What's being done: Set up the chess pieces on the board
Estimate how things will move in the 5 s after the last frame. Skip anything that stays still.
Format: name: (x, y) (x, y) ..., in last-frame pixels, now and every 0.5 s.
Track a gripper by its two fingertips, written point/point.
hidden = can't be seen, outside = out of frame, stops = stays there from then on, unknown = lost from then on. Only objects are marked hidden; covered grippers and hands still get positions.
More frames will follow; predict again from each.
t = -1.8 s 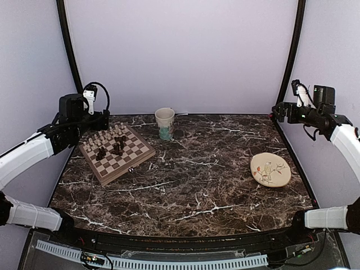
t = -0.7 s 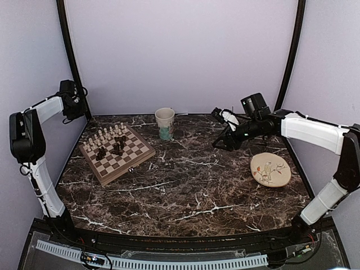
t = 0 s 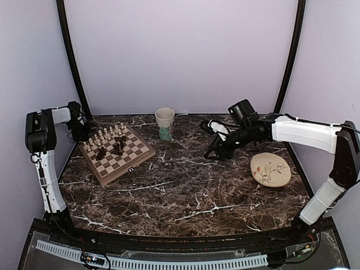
wooden chessboard: (116, 153) (116, 153) (119, 155) (126, 159) (135, 165) (148, 174) (160, 179) (167, 181) stops
dark chess knight: (121, 144) (121, 144) (125, 146) (132, 149) (142, 154) (156, 161) (167, 165) (173, 167) stops
dark chess pawn: (124, 138) (124, 138) (127, 139) (133, 142) (142, 147) (153, 154) (163, 159) (167, 162) stops
dark chess pawn: (116, 139) (116, 139) (119, 141) (124, 144) (133, 149) (144, 157) (154, 163) (159, 167) stops
dark chess pawn: (120, 139) (120, 139) (123, 140) (128, 143) (137, 148) (149, 156) (158, 161) (163, 165) stops
robot's left gripper: (89, 139)/(89, 139) (92, 140)/(93, 139) (97, 141)/(97, 141) (106, 142)/(106, 142) (113, 148)/(113, 147) (119, 159)/(119, 159) (125, 170)/(125, 170) (130, 183)/(131, 183) (127, 172)/(128, 172) (135, 128)/(143, 131) (171, 148)/(176, 151)
robot's right gripper: (205, 157)/(209, 149) (205, 159)/(208, 152) (204, 161)/(207, 154) (199, 163)/(201, 158) (193, 159)/(195, 156) (194, 163)/(197, 159) (196, 166)/(199, 163) (198, 168)/(200, 164) (209, 158)/(212, 155) (233, 148)/(236, 140) (237, 164)/(240, 156)

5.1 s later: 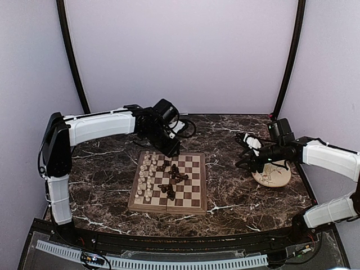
dark chess knight: (174, 168) (174, 168) (180, 166) (186, 164) (192, 163) (196, 163) stops
robot's left gripper: (171, 150)/(177, 154) (170, 161)/(174, 165) (173, 166)/(175, 167) (181, 157)/(182, 158) (190, 161)/(191, 162) (195, 162)/(196, 163) (193, 161)/(197, 165) (192, 162)/(198, 166) (193, 160)/(198, 164) (181, 147)/(187, 153) (148, 119)/(165, 127)
robot's right gripper: (237, 165)/(240, 157) (237, 164)/(240, 156) (237, 164)/(240, 156) (238, 163)/(240, 156) (238, 163)/(241, 156) (238, 163)/(241, 156) (238, 163)/(241, 156) (238, 164)/(241, 157) (238, 164)/(241, 157) (231, 151)/(234, 143) (197, 156)/(197, 149)

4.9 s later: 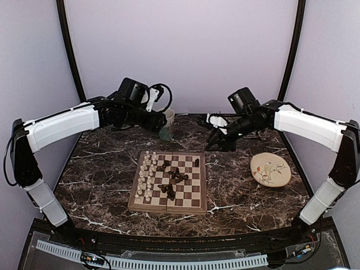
dark chess pawn: (168, 163) (168, 163) (168, 163) (168, 163) (168, 163) (168, 162) (175, 156) (183, 154) (187, 156) stops
robot's left gripper: (151, 115)/(167, 123) (132, 117)/(148, 121) (128, 117)/(143, 118) (124, 116)/(140, 117) (125, 116)/(140, 117) (125, 117)/(140, 117) (126, 117)/(140, 117) (127, 118)/(141, 118) (128, 119)/(142, 119) stops
robot's right gripper: (206, 150)/(207, 143) (186, 174)/(186, 167) (175, 166)/(177, 160) (168, 166)/(170, 160) (167, 165)/(169, 161) (167, 163)/(168, 161) (173, 155)/(174, 154) (186, 156)/(187, 154) (187, 155)/(187, 154) (188, 158)/(189, 155) (184, 152)/(186, 147)

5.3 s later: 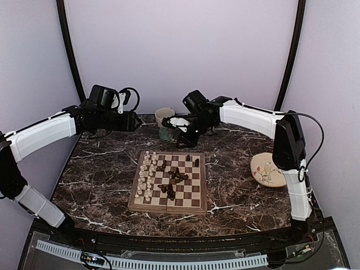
dark chess pawn: (159, 168) (159, 168) (159, 168) (159, 168) (160, 168) (161, 166) (163, 162) (167, 163) (168, 167) stops
dark chess pawn: (164, 166) (164, 166) (164, 168) (165, 169) (165, 168) (165, 166) (167, 159) (169, 159) (171, 163) (171, 163) (175, 163)
robot's left gripper: (130, 123)/(141, 123) (125, 141)/(135, 141) (125, 146)/(134, 146) (124, 148)/(134, 148) (125, 148)/(135, 148) (126, 149)/(136, 149) (133, 150)/(141, 150) (151, 158)/(156, 162) (160, 161)/(165, 164) (163, 163)/(167, 165) (166, 165)/(167, 166)
robot's right gripper: (177, 148)/(179, 143) (167, 164)/(165, 154) (166, 174)/(162, 164) (168, 172)/(166, 167) (170, 170)/(169, 165) (171, 168)/(170, 166) (174, 160)/(174, 158) (176, 160)/(176, 158) (178, 164)/(178, 162) (177, 164)/(177, 162) (181, 168)/(181, 167)

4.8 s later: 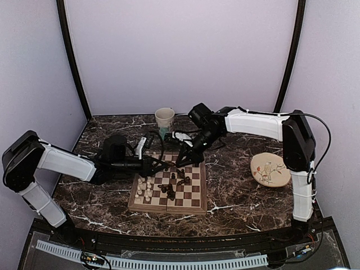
dark chess pawn: (168, 167) (170, 168) hidden hidden hidden hidden (187, 202) stops
dark chess pawn: (172, 164) (180, 163) hidden hidden hidden hidden hidden hidden (180, 157) stops
robot's left gripper: (165, 165)/(167, 165) (168, 167)/(169, 168) (174, 169)/(175, 169) (184, 189)/(185, 191) (184, 198)/(184, 200) (184, 200)/(184, 202) (185, 199)/(186, 205) (182, 180)/(186, 192) (162, 144)/(171, 152) (171, 155)/(177, 159) (176, 157)/(178, 158)
robot's right gripper: (178, 166)/(178, 164) (188, 167)/(188, 165) (190, 163)/(190, 161) (190, 163)/(190, 161) (190, 163)/(190, 161) (190, 163)/(190, 162) (190, 164)/(191, 162) (190, 164)/(190, 162) (187, 163)/(187, 161) (187, 160)/(187, 158) (187, 160)/(187, 158)

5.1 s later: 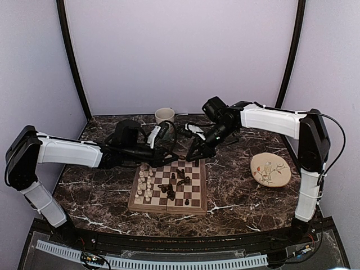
dark chess pawn: (180, 157) (182, 157) hidden hidden hidden hidden (187, 194) stops
robot's left gripper: (176, 157)/(178, 158) (174, 155)/(175, 157) (192, 178)/(193, 180) (187, 193)/(188, 195) (185, 193)/(186, 195) (186, 192)/(187, 195) (187, 186)/(190, 194) (178, 161)/(180, 176) (187, 156)/(188, 174) (194, 157)/(194, 169) (197, 163)/(197, 169)
robot's right gripper: (188, 160)/(188, 158) (200, 165)/(200, 163) (214, 155)/(215, 154) (217, 153)/(217, 151) (217, 153)/(217, 152) (217, 153)/(217, 152) (217, 154)/(217, 152) (211, 146)/(211, 144) (199, 166)/(198, 164) stops

